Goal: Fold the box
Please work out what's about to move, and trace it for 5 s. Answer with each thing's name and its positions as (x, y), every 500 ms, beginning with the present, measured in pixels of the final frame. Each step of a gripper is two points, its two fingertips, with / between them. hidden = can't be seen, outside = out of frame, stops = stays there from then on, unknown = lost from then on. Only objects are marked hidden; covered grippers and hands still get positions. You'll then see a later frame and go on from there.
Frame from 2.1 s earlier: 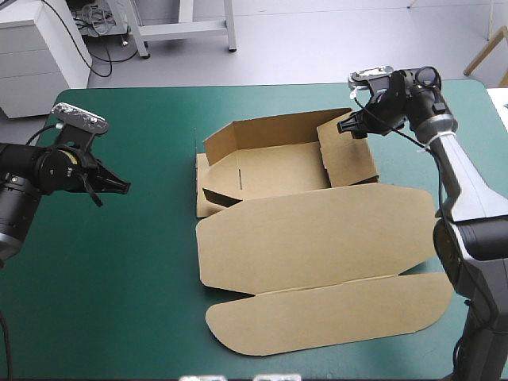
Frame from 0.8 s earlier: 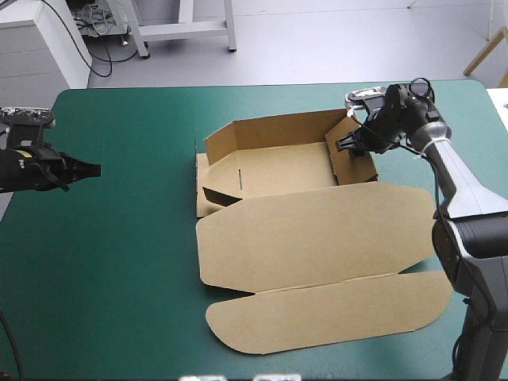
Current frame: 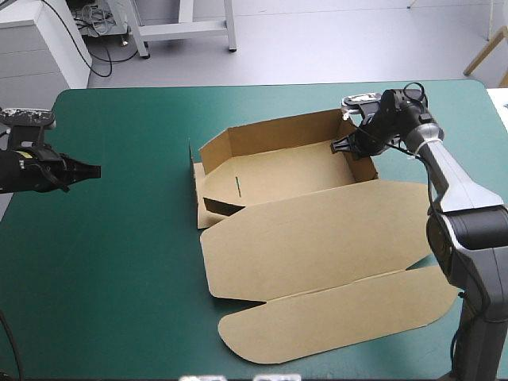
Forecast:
brown cardboard box: (320, 234) (339, 209) (349, 242) (338, 237) (333, 220) (317, 215) (302, 219) (292, 223) (282, 228) (271, 237) (259, 249)
left gripper: (100, 167)/(100, 175) (101, 169)/(101, 178) (134, 160)/(133, 167) (179, 164)/(177, 171) (182, 150)/(181, 157) (182, 144)/(181, 151) (184, 145)/(183, 153) (188, 150)/(188, 157) (193, 154)/(192, 161) (194, 161)/(193, 168) (191, 168)/(191, 176)
right gripper: (349, 155)/(360, 156) (388, 122)/(398, 126) (397, 144)/(409, 147) (395, 143)/(406, 145) (392, 131)/(402, 133) (377, 136)/(387, 139) (361, 145)/(371, 149) (349, 147)/(359, 150) (338, 148)/(347, 152) (322, 156)/(331, 159) (301, 168)/(311, 171)

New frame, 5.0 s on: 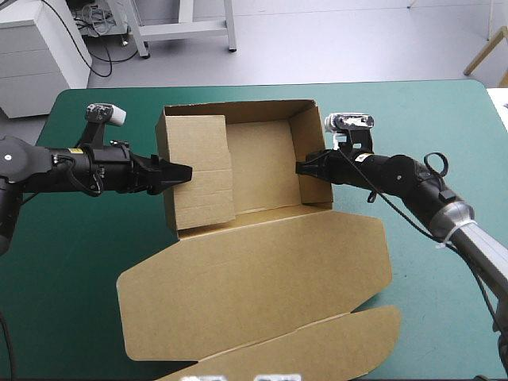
brown cardboard box: (258, 250) (260, 253) (261, 256) (256, 258) (254, 259) (258, 260) (261, 262) (268, 264) (265, 264) (262, 264) (261, 264)
left gripper: (191, 169)/(190, 177) (193, 186)/(188, 193) (195, 197)/(185, 203) (194, 197)/(183, 204) (194, 196)/(182, 204) (197, 197)/(185, 205) (201, 194)/(190, 201) (199, 194)/(189, 201) (198, 196)/(185, 202) (196, 198)/(182, 203) (196, 200)/(180, 205)
right gripper: (300, 169)/(310, 171) (299, 173)/(309, 175) (299, 177)/(309, 179) (299, 180)/(309, 183) (299, 181)/(309, 184) (300, 182)/(310, 185) (304, 186)/(315, 189) stops

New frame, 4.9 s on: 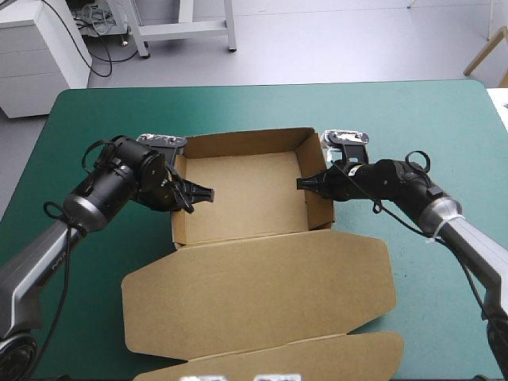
brown cardboard box: (260, 264) (278, 258) (281, 268) (276, 272) (266, 272) (257, 271) (257, 271) (256, 271) (257, 271) (257, 271) (267, 268)
left gripper: (194, 199)/(179, 204) (208, 198)/(192, 202) (221, 198)/(206, 201) (222, 199)/(208, 201) (225, 201)/(208, 200) (229, 187)/(211, 181) (226, 145)/(213, 134) (221, 111)/(209, 96) (193, 143)/(172, 116) (146, 244)/(128, 205) (123, 313)/(110, 266)
right gripper: (303, 185)/(314, 188) (321, 181)/(333, 185) (335, 195)/(347, 199) (335, 201)/(347, 205) (334, 202)/(348, 204) (335, 193)/(355, 193) (336, 172)/(362, 175) (338, 162)/(368, 167) (340, 199)/(369, 201) (334, 213)/(351, 214) (333, 217)/(346, 218)

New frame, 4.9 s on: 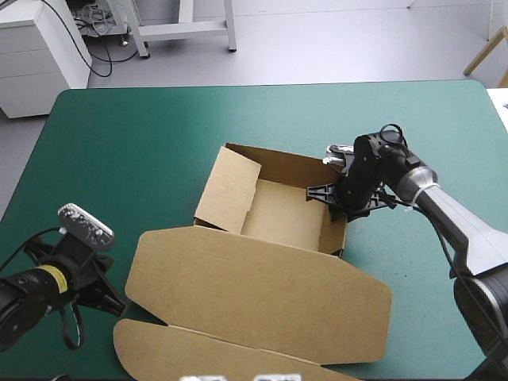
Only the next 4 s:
brown cardboard box: (257, 270) (320, 258) (383, 247) (440, 239) (468, 242) stops
left gripper: (123, 311)/(110, 264) (126, 324)/(110, 280) (128, 337)/(111, 297) (130, 347)/(111, 310) stops
right gripper: (333, 217)/(346, 218) outside outside outside outside outside (437, 237)/(468, 225) (418, 300)/(447, 274) (402, 353)/(428, 316)

